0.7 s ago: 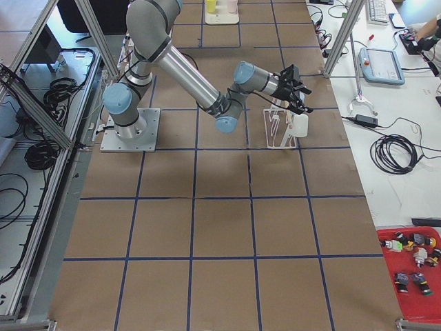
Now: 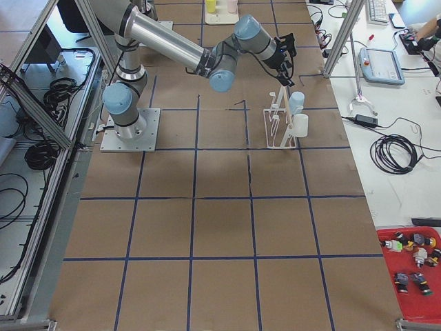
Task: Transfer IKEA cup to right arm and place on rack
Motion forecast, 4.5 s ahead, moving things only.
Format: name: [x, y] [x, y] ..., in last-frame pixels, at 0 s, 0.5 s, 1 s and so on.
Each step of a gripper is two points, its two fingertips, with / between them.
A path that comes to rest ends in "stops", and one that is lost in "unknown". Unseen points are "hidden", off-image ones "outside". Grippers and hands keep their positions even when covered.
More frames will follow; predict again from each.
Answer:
robot's right gripper: [291, 68]/[293, 85] [269, 57]/[270, 73] [240, 45]/[240, 60] [236, 43]/[237, 58] stops

